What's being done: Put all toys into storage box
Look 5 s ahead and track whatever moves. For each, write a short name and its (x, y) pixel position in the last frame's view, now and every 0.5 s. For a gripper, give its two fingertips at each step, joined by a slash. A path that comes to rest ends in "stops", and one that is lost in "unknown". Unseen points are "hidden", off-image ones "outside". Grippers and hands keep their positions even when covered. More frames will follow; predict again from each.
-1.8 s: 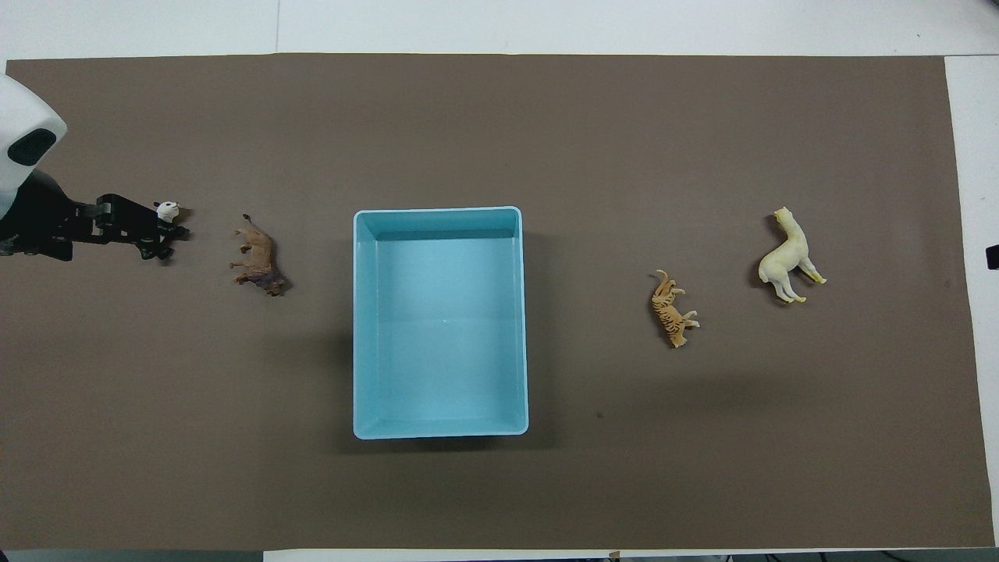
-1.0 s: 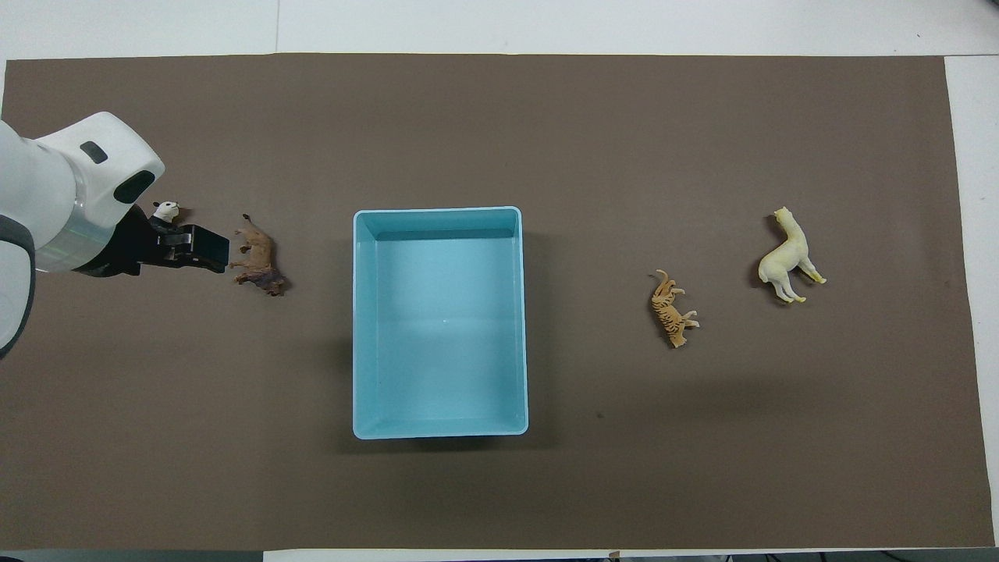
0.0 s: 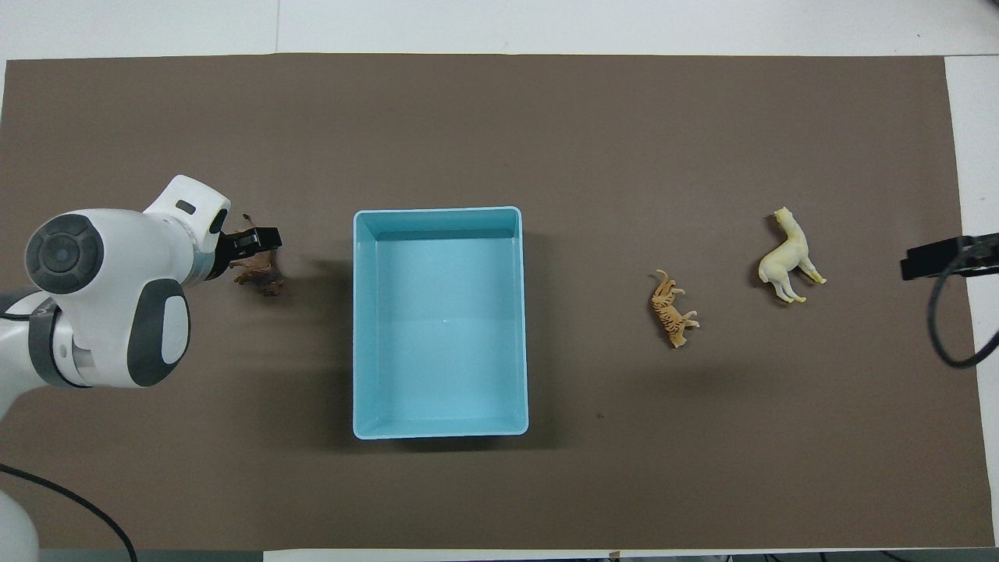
brown toy lion: (258, 258) (258, 258) (250, 244) (334, 270) (390, 326) (396, 338) stops
orange toy tiger: (671, 311) (671, 311) (671, 311) (671, 311) (671, 311) (671, 305) (641, 272) hidden hidden (429, 317) (429, 317)
robot's left gripper: (270, 242)/(216, 258) (282, 247)/(234, 264) (266, 242)/(245, 249) (337, 239)/(312, 251) (412, 323)/(388, 334) (307, 267)/(243, 287) (167, 246)/(102, 242) (184, 242)/(125, 232) (187, 239)/(131, 230) (177, 236)/(120, 227) (187, 244)/(133, 236)
robot's right gripper: (991, 262)/(904, 269) (787, 278)/(717, 297) (699, 304)/(643, 327) (700, 295)/(648, 318) (689, 294)/(644, 315) (672, 301)/(655, 309) (677, 254)/(656, 263) (500, 260)/(475, 266) (473, 294)/(428, 304) (611, 230)/(541, 244) (809, 198)/(738, 191)

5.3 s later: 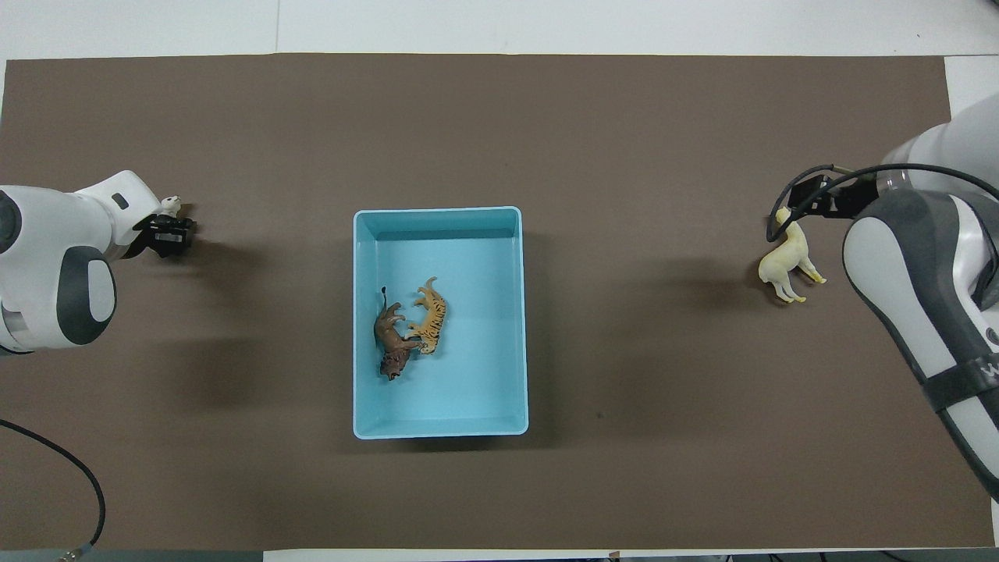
black and white toy panda: (162, 226) (215, 207) hidden (446, 253) stops
cream toy llama: (788, 259) (788, 259) (788, 259) (787, 259) (780, 259) (717, 243) (643, 234) hidden hidden (471, 311) (471, 311)
robot's left gripper: (181, 237)/(150, 233) (223, 209)/(185, 214) (406, 285)/(370, 296) (398, 281)/(334, 305) (264, 260)/(186, 282) (162, 257)/(73, 271) (164, 237)/(78, 247) (159, 238)/(71, 247) (164, 247)/(76, 256) (168, 253)/(82, 261) (174, 255)/(86, 262)
robot's right gripper: (858, 231)/(794, 212) (853, 256)/(800, 229) (799, 261)/(754, 232) (795, 270)/(753, 242) (777, 260)/(760, 248) (737, 235)/(735, 235) (529, 272)/(527, 272) (454, 322)/(442, 319) (485, 312)/(425, 295) (597, 254)/(527, 237) (875, 191)/(795, 192)

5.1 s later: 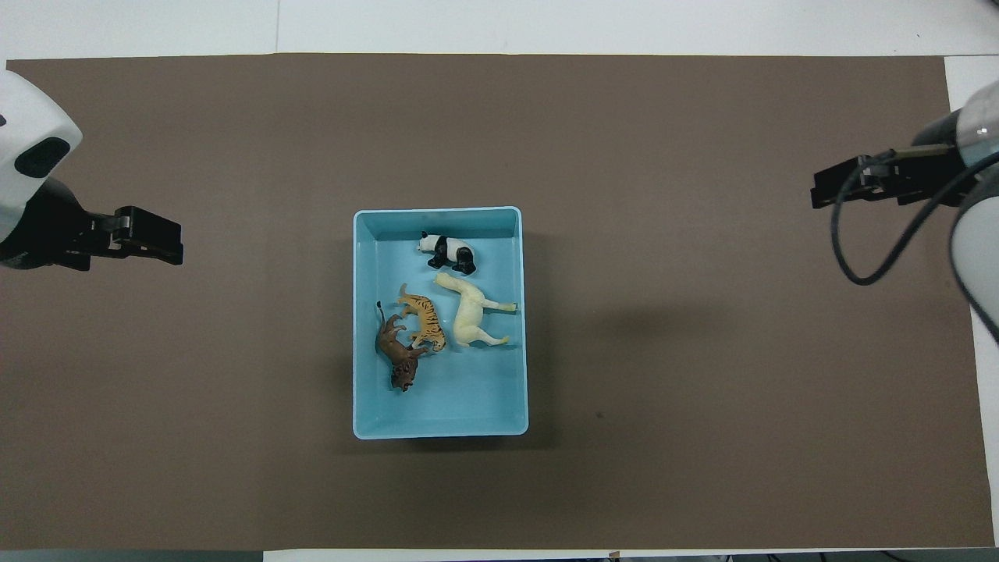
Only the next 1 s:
robot's right gripper: (897, 194)/(817, 197) outside/(943, 227) outside/(966, 232)

